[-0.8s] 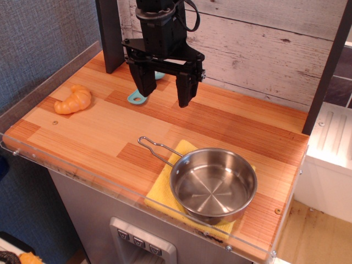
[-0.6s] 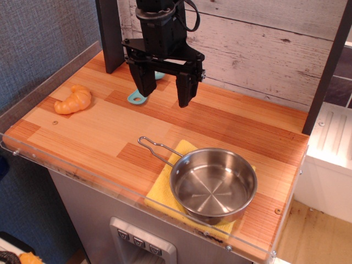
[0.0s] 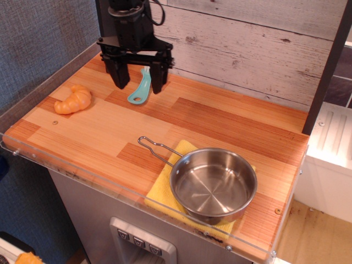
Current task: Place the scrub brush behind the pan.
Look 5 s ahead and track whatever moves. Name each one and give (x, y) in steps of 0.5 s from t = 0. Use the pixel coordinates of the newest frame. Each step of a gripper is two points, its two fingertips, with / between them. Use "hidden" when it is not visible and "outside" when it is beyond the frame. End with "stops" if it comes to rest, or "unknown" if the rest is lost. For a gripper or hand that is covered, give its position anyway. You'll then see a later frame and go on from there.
teal scrub brush: (146, 82) (146, 82) (146, 82) (145, 81) (156, 80) (194, 78) (232, 76) (267, 123) (262, 131) (250, 125) (249, 128)
black robot gripper: (122, 88)/(157, 93) (125, 94)/(158, 97) (123, 98)/(156, 102) (118, 102)/(147, 106) (135, 102)/(155, 105) (171, 102)/(194, 105) (208, 103)/(233, 106) (243, 150)/(271, 155) (239, 158)/(266, 164) (224, 148)/(258, 156) (213, 141)/(256, 151)

